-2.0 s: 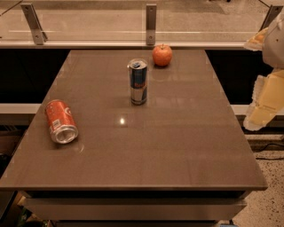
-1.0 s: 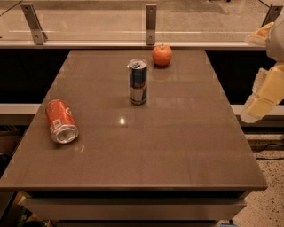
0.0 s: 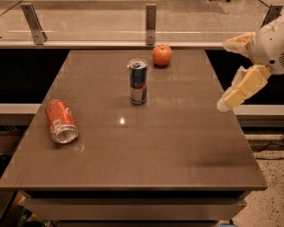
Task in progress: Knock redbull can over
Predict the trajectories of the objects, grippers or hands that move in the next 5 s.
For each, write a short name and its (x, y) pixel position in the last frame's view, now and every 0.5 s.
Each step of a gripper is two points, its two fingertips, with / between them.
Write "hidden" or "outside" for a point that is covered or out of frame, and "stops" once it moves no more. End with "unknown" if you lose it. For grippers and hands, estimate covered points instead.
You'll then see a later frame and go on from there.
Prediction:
robot gripper with yellow fingers: (221, 107)/(224, 45) (211, 106)/(219, 47) (201, 105)/(214, 49) (192, 104)/(208, 50) (187, 102)/(202, 49) (178, 104)/(192, 53) (170, 106)/(182, 58) (162, 105)/(175, 61) (154, 105)/(167, 63) (147, 105)/(160, 63) (139, 106)/(151, 64)

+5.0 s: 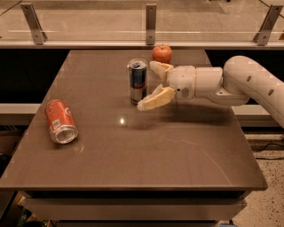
blue and silver Red Bull can: (138, 82) (138, 82) (137, 83) (134, 86) (136, 82) (140, 77) (144, 74) (150, 69) (154, 67) (158, 68) (163, 73)
robot gripper with yellow fingers: (139, 106)/(151, 64) (132, 106)/(144, 68) (126, 99)/(136, 74) (126, 93)/(132, 79) (128, 89)/(133, 76) (132, 84)/(136, 71) (138, 81)/(141, 69) (143, 76)/(145, 64) (147, 75)/(149, 63) (151, 76)/(153, 64) (156, 81)/(158, 70)

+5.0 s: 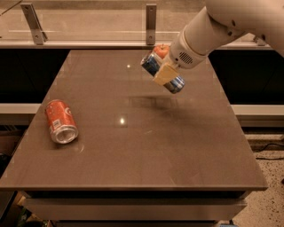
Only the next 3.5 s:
blue and silver Red Bull can: (163, 73) (165, 81) (167, 86) (167, 87) (166, 90) (164, 94) (161, 99) (161, 99)
robot gripper with yellow fingers: (156, 81)/(158, 70) (159, 90)/(160, 78) (162, 95)/(162, 83) (162, 98)/(163, 86) (161, 102)/(162, 90) (159, 106)/(160, 94) (157, 110)/(158, 98) (157, 110)/(158, 98)

